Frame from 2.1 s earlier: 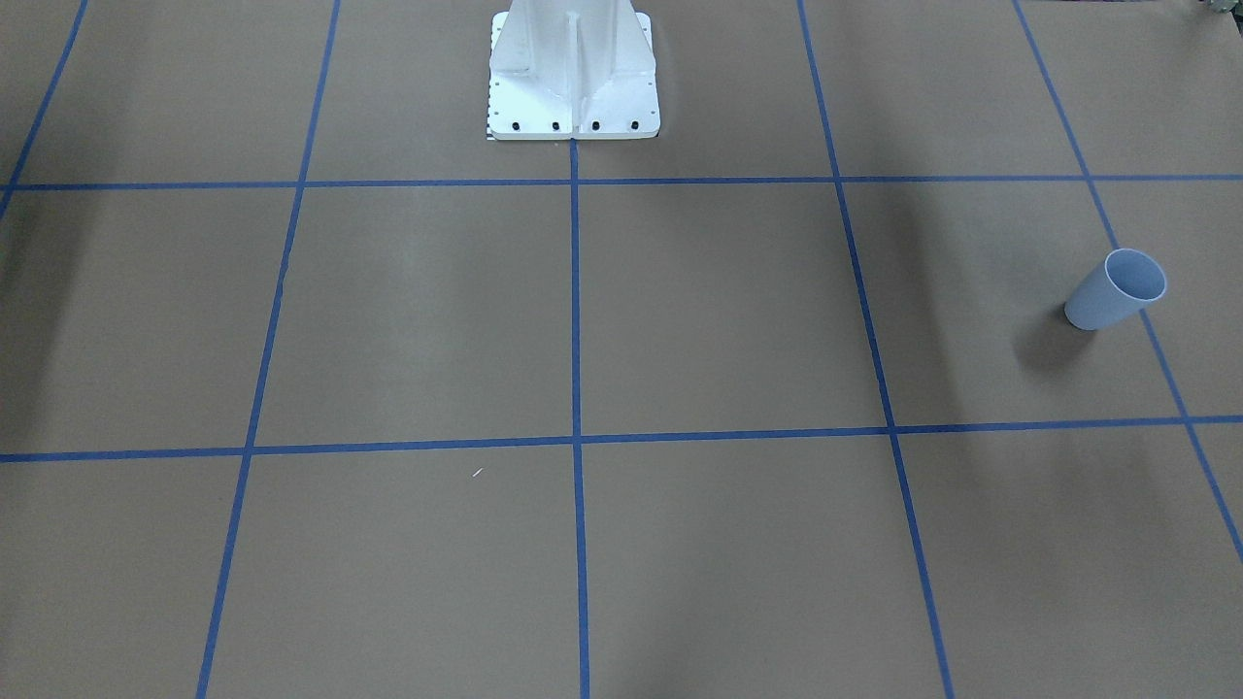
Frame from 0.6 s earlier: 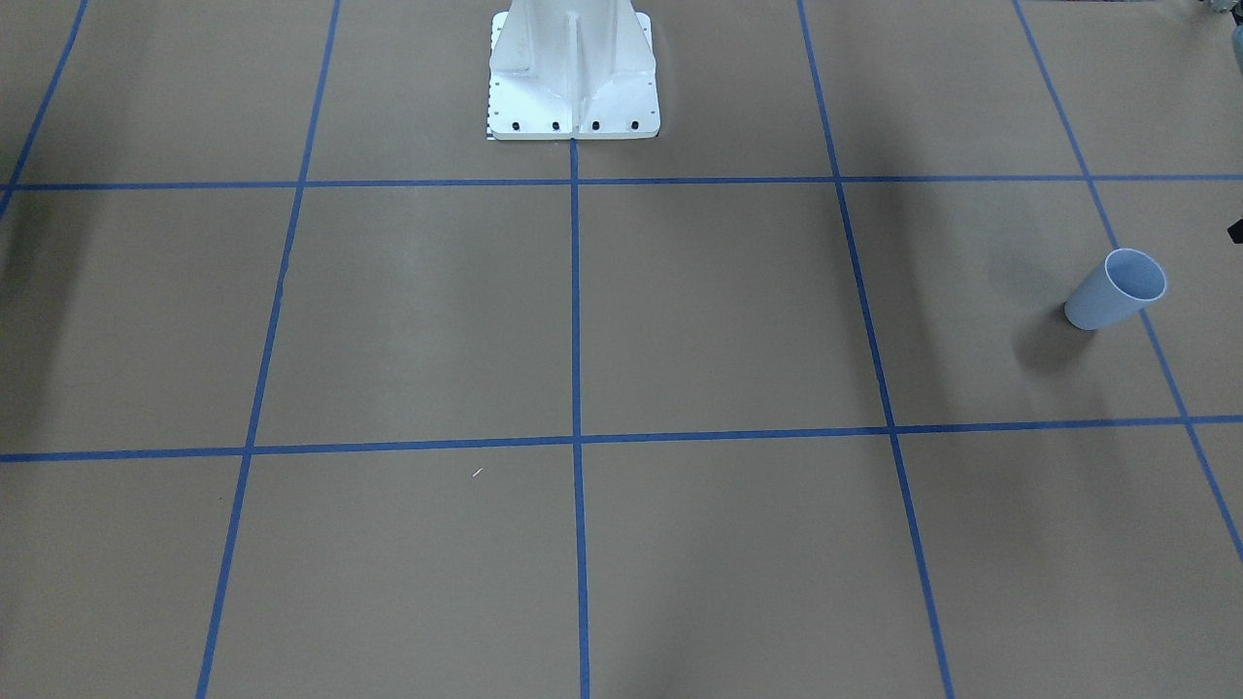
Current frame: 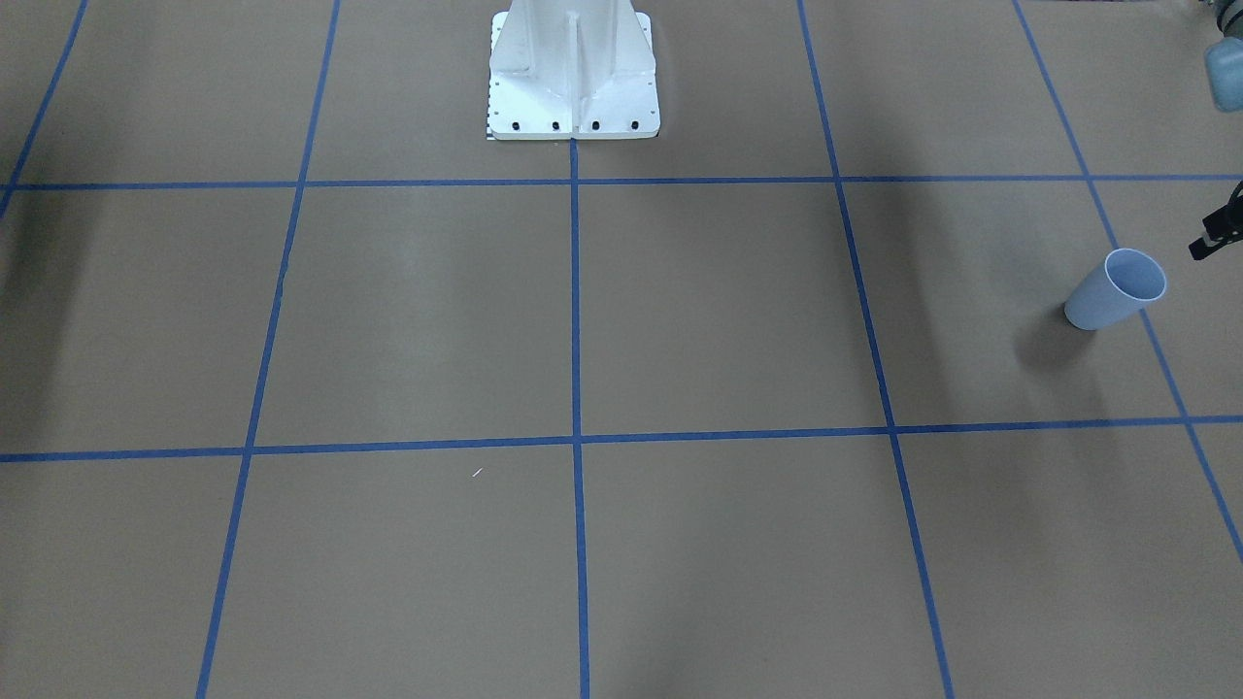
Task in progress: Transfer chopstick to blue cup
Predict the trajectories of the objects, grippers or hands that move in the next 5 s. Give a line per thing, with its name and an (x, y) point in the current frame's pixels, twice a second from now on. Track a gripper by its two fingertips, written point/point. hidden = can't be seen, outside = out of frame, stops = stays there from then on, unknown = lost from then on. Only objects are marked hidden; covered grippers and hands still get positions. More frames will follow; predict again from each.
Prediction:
blue cup: (1115, 289) (1115, 289) (1115, 289) (1115, 289) (1113, 289) (1057, 292) (921, 295) (792, 325) (664, 356) (563, 381) (561, 381)
robot's left gripper: outside/(1192, 257) (1225, 269)/(1162, 266) (1217, 286)/(1156, 283) (1193, 293)/(1139, 291) (1166, 293)/(1140, 291) (1135, 292)/(1132, 292) (968, 291)/(964, 291) (696, 290)/(693, 291) (620, 348)/(617, 349) (594, 370)/(591, 370) (600, 368)/(581, 373)

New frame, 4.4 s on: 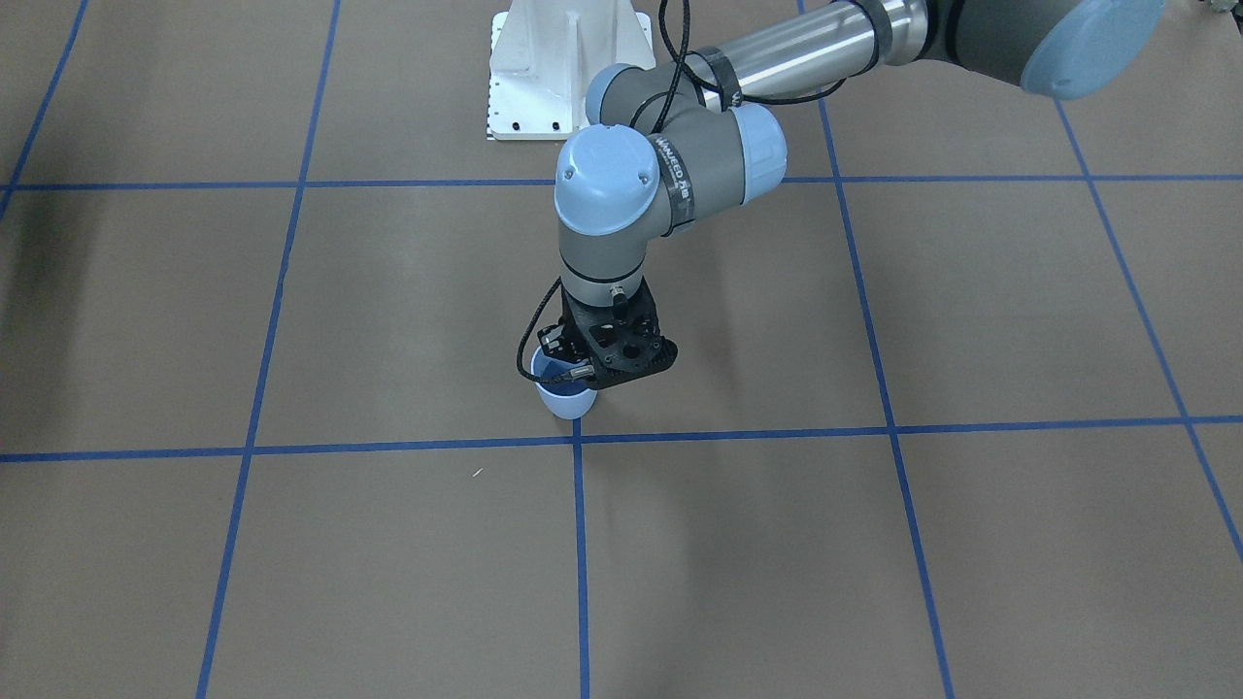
robot's left gripper: (597, 365)/(594, 366) (596, 371)/(585, 374) (624, 341)/(563, 354) (663, 310)/(587, 324) (750, 319)/(674, 331) (836, 326)/(759, 335) stops

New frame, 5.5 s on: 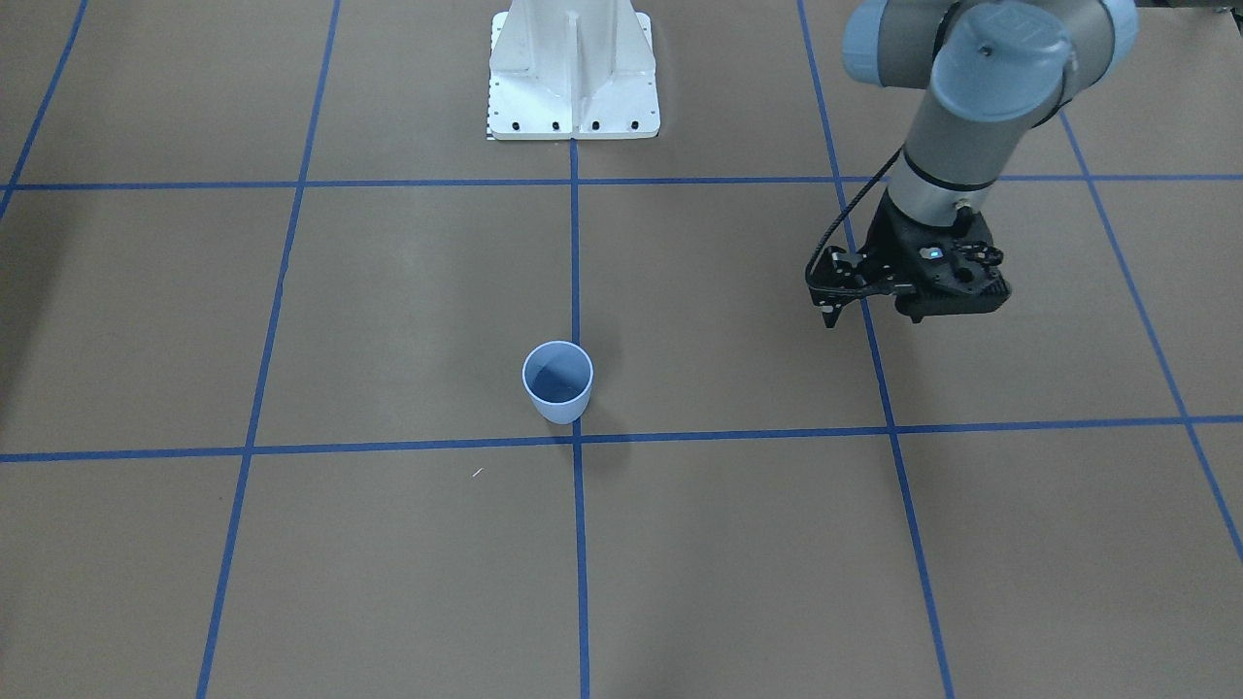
pink chopstick: hidden hidden hidden (276, 371) (383, 356) (504, 340) (524, 364) (531, 393) stops
robot's left gripper: (925, 319)/(845, 321) (1074, 319)/(988, 315) (1182, 332)/(1094, 323) (1204, 336)/(1117, 327) (1232, 350)/(1148, 337) (1233, 354)/(1150, 340) (1232, 354)/(1149, 340) (1231, 354)/(1148, 339) (1227, 354)/(1145, 340) (1225, 351)/(1144, 338) outside/(1174, 335)
robot's right gripper: outside outside outside (135, 396)/(126, 396) (400, 372)/(391, 372) (469, 353)/(460, 353) (468, 367)/(459, 367) (495, 364)/(439, 364) (413, 366)/(322, 366) (103, 378)/(7, 388) outside

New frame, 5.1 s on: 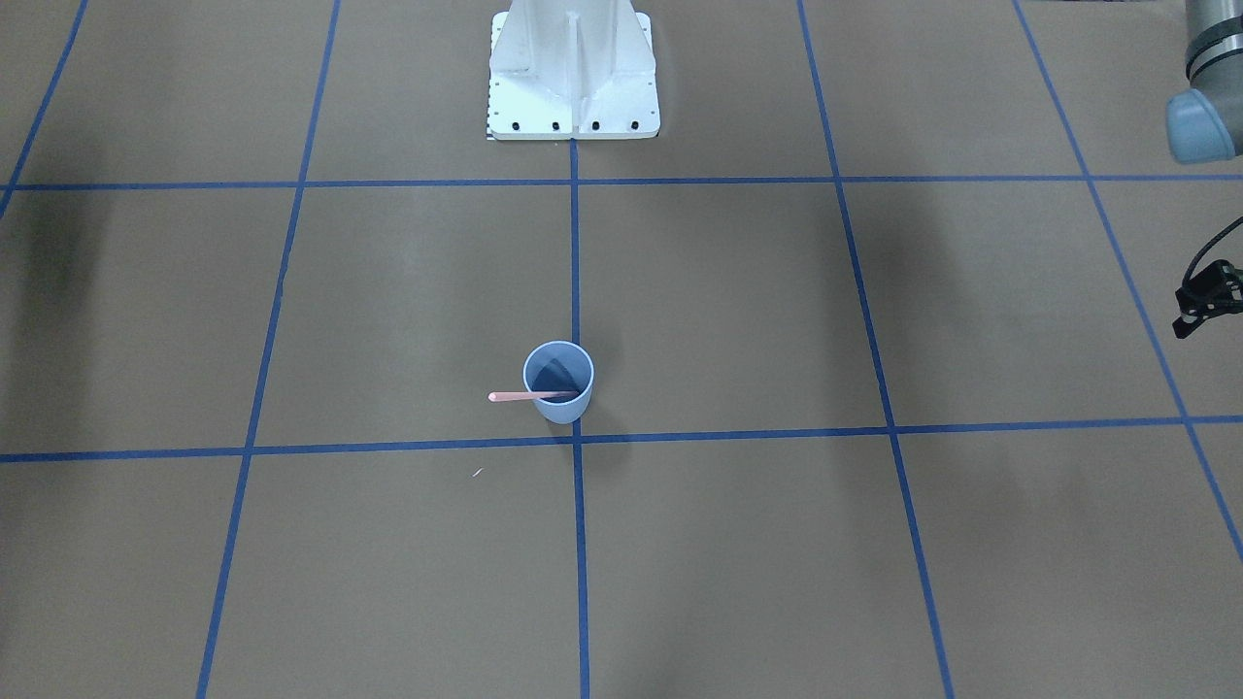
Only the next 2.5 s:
robot's left gripper: outside/(1180, 334) outside/(1214, 319) outside outside stops

